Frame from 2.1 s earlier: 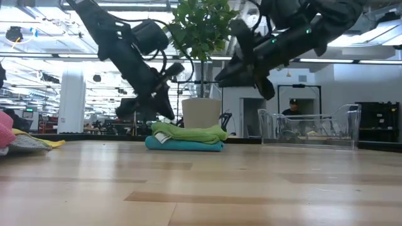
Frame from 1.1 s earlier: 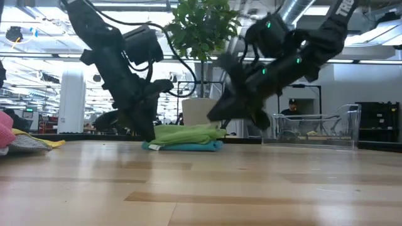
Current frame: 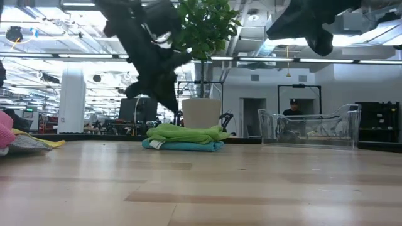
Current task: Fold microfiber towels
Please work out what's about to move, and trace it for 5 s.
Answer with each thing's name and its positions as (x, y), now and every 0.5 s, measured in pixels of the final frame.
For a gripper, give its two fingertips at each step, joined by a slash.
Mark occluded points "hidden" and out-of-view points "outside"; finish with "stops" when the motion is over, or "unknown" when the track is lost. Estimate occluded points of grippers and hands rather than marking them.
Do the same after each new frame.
green folded towel: (187, 133) (173, 132) (161, 132) stops
teal folded towel: (182, 145) (170, 144) (161, 143) stops
robot's left gripper: (176, 112)/(176, 112) (151, 141)/(151, 141) (141, 112)/(141, 112) (51, 18)/(51, 17) outside outside outside outside outside outside outside
robot's right gripper: (267, 34)/(269, 40) (268, 35)/(270, 40) (268, 35)/(270, 41) (273, 30)/(275, 36) (273, 29)/(274, 35) (273, 29)/(274, 36) (273, 29)/(274, 35) (273, 29)/(274, 36) (273, 29)/(275, 35) (271, 27)/(273, 34) outside

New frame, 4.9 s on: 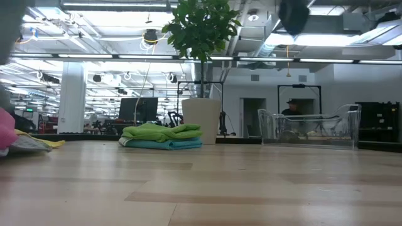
pale blue towel with teal trim: (6, 38) (43, 45) (64, 56) (77, 103) (247, 125) (296, 145) (308, 164) (259, 147) (225, 142) (239, 168) (237, 174)
robot's left gripper: outside outside outside outside outside (257, 67)/(258, 60) (242, 149)/(242, 147) (102, 160)/(102, 160) outside outside (252, 92)/(257, 80)

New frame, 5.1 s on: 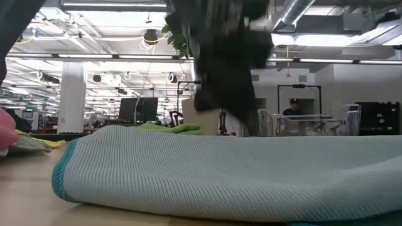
pale blue towel with teal trim: (236, 175) (236, 175) (236, 175) (236, 175) (236, 175) (231, 178) (282, 135) (282, 119) (265, 112) (245, 122) (223, 158)
robot's left gripper: (245, 121)/(251, 111) (272, 146)/(281, 135) (279, 143)/(280, 142) (276, 145)/(284, 131) (276, 152)/(287, 138) (305, 168)/(305, 167) (259, 23)/(259, 23) (184, 17)/(184, 17) (159, 49)/(159, 49) (72, 114)/(72, 114) (33, 155)/(30, 150)
robot's right gripper: outside outside outside outside outside outside outside (357, 11)/(357, 12) (397, 10)/(396, 11) outside outside

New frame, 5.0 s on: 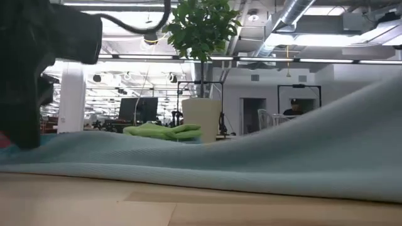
pale blue towel with teal trim: (223, 158) (221, 163) (217, 166) (217, 166) (214, 169) (212, 170) (232, 151) (219, 111) (220, 89) (234, 81) (218, 89)
robot's left gripper: (33, 155)/(30, 150) (75, 80)/(75, 57) (201, 95)/(205, 80) (234, 141)/(233, 132) (217, 167)/(211, 162) (198, 168)/(193, 164) (196, 104)/(196, 104) (151, 25)/(151, 25) (162, 47)/(162, 47) (155, 11)/(155, 11) outside
robot's right gripper: outside outside outside outside outside outside outside outside (306, 33)/(306, 33) (340, 16)/(340, 17) outside

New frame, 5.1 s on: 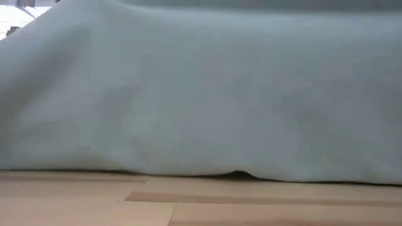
pale blue towel with teal trim: (210, 92) (208, 120) (207, 135) (204, 145) (201, 149) (201, 149) (201, 150) (201, 151) (201, 151) (202, 151) (208, 152)
robot's left gripper: (92, 3)/(92, 3) (99, 74)/(99, 74) (131, 90)/(131, 90) (117, 112)/(117, 112) (132, 109)/(133, 103) (130, 113)/(137, 100) (92, 116)/(98, 104) (85, 113)/(89, 103) (55, 102)/(63, 78) (14, 145)/(12, 142) (26, 155)/(26, 155)
robot's right gripper: outside outside (394, 131)/(392, 131) (372, 142)/(370, 140) (364, 126)/(362, 126) (384, 120)/(393, 133) (376, 134)/(385, 145) (379, 143)/(381, 145) (380, 143)/(380, 144) (376, 142)/(377, 142) outside

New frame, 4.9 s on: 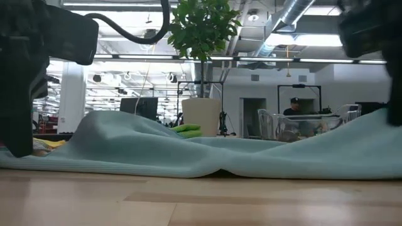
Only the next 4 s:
pale blue towel with teal trim: (207, 151) (209, 155) (210, 158) (210, 158) (212, 158) (219, 160) (223, 161) stops
robot's left gripper: (24, 155)/(24, 155) (43, 152)/(43, 152) (41, 153)/(41, 153) (45, 152)/(45, 152) (45, 152)/(45, 152) (35, 147)/(35, 147) (34, 80)/(17, 73) (56, 169)/outside (51, 170)/outside
robot's right gripper: (399, 124)/(399, 124) outside outside outside outside outside outside outside outside

